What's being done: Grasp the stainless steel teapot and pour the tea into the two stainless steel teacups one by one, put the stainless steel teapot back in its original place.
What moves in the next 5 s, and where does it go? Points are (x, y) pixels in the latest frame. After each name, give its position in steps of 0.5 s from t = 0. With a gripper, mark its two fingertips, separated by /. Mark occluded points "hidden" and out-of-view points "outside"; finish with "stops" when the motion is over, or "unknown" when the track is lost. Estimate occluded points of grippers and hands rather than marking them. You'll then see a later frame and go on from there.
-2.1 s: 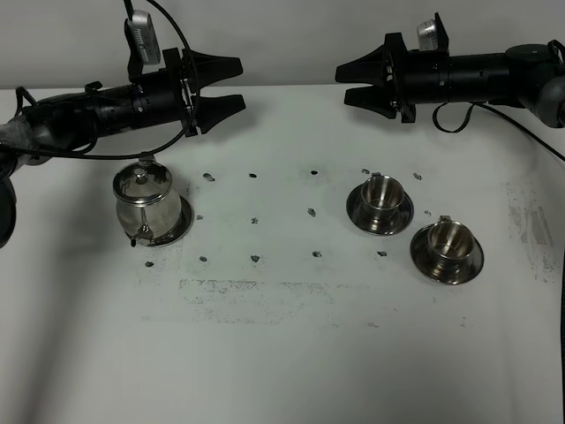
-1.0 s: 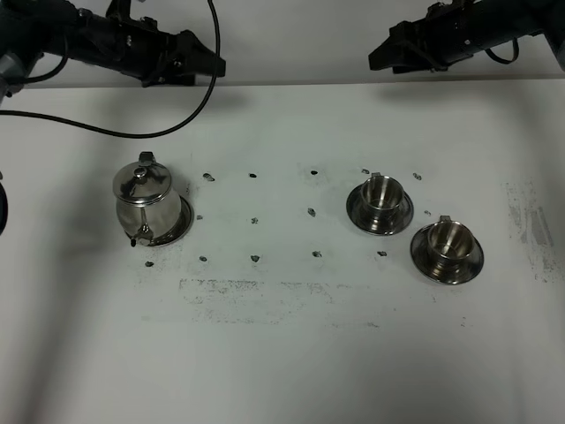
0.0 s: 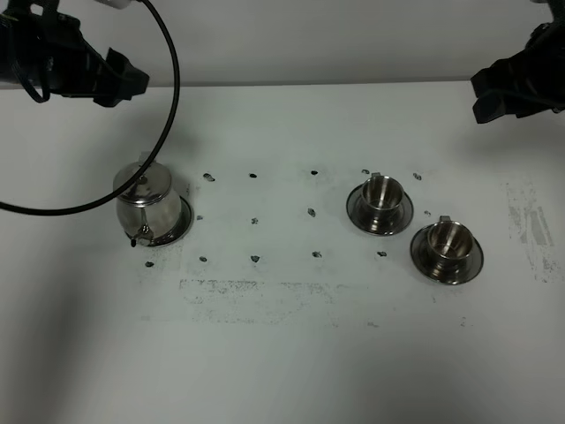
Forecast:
left gripper: (147, 83)/(117, 101) (151, 83)/(124, 99) (156, 82)/(132, 98) (164, 82)/(141, 97) (180, 79)/(157, 96) (180, 80)/(157, 96) (186, 91)/(164, 108) (188, 112)/(166, 127) (181, 131)/(160, 145) (172, 141)/(150, 158) (154, 146)/(132, 163)

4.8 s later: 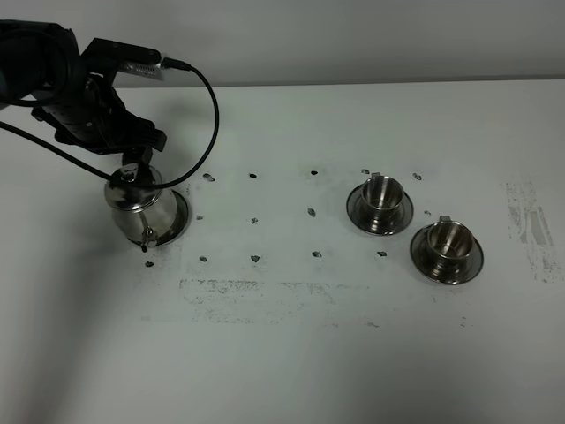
round steel teapot saucer: (154, 217) (149, 218) (145, 218) (145, 218) (145, 218) (144, 218) (143, 219) (141, 221) stops
left gripper: (162, 145)/(140, 163) (145, 148)/(124, 164) (122, 151)/(102, 166) (61, 157)/(41, 168) (79, 148)/(70, 166) (88, 154)/(82, 174) (96, 166)/(89, 187) (97, 191)/(91, 209) (96, 217)/(84, 231) (83, 239)/(72, 247) (98, 224)/(86, 234)

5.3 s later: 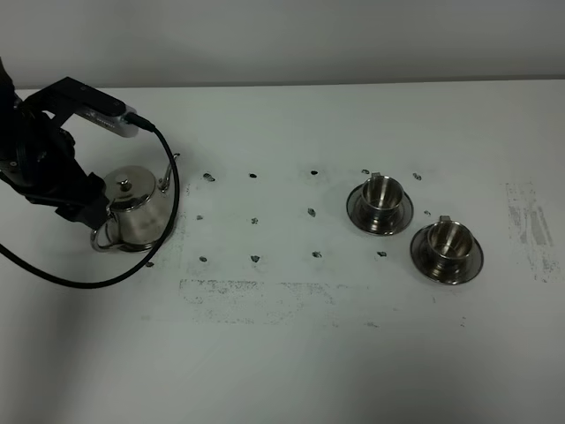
stainless steel teapot: (135, 206) (135, 206) (137, 205) (140, 202) (144, 199) (163, 180) (194, 152) (300, 135) (362, 138) (375, 152) (382, 160)
left gripper: (107, 215)/(94, 226) (128, 225)/(109, 229) (140, 223)/(118, 227) (141, 221)/(120, 226) (139, 219)/(118, 226) (153, 207)/(135, 209) (178, 189)/(162, 184) (273, 169)/(259, 158) (325, 176)/(315, 162) (325, 189)/(321, 172) (326, 194)/(324, 176)

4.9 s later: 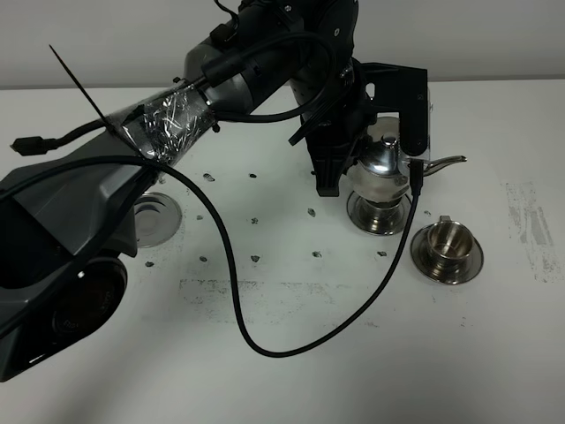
stainless steel teapot: (383, 160) (376, 162) (375, 173) (370, 179) (373, 178) (375, 171) (379, 167) (381, 170) (386, 173) (391, 173) (394, 172)
left gripper: (328, 194)/(326, 177) (313, 192)/(317, 174) (308, 199)/(314, 180) (309, 205)/(315, 185) (314, 208)/(320, 187) (316, 202)/(323, 182) (323, 193)/(329, 175) (330, 188)/(335, 170) (338, 181)/(343, 164) (345, 172)/(350, 155) (348, 169)/(353, 152)

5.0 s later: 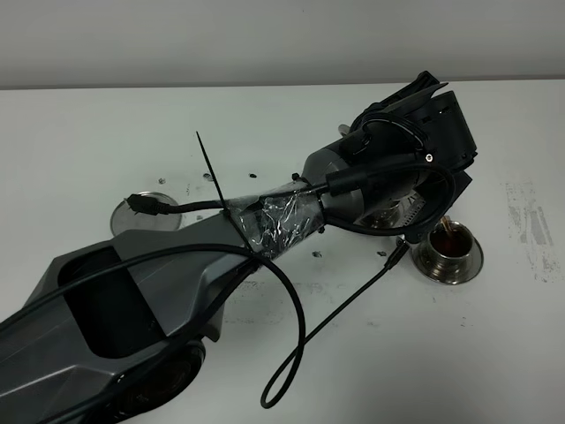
stainless steel teapot: (394, 172) (394, 170) (395, 167) (393, 170) (380, 189) (363, 228) (364, 247) (365, 265) (350, 206) (321, 148) (307, 151)
left gripper: (349, 168)/(353, 151) (345, 177)/(350, 160) (342, 187)/(347, 168) (335, 202)/(340, 182) (309, 222)/(318, 200) (299, 269)/(305, 245) (311, 295)/(312, 270) (318, 314)/(318, 289) (297, 254)/(299, 231) (265, 187)/(270, 168) (249, 178)/(256, 160)

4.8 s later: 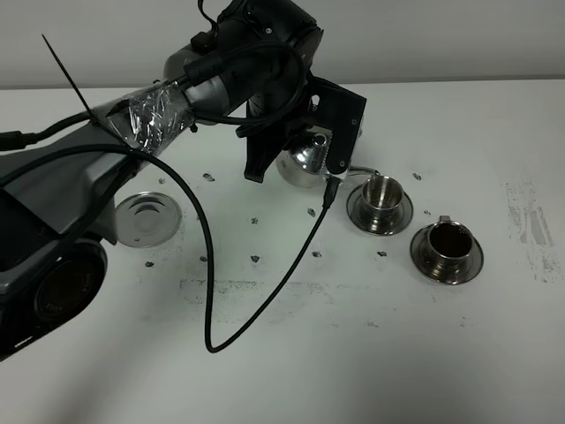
stainless steel teapot: (311, 152) (301, 149) (312, 140) (318, 131) (327, 129) (335, 128) (339, 130) (343, 132) (345, 129) (347, 128) (350, 130)
left gripper: (252, 179)/(260, 162) (245, 175)/(252, 157) (258, 173)/(265, 155) (262, 165)/(269, 147) (274, 155)/(280, 138) (286, 144)/(291, 128) (293, 136)/(298, 120) (301, 127)/(305, 112) (307, 114)/(312, 101) (312, 107)/(316, 94) (308, 120)/(313, 106)

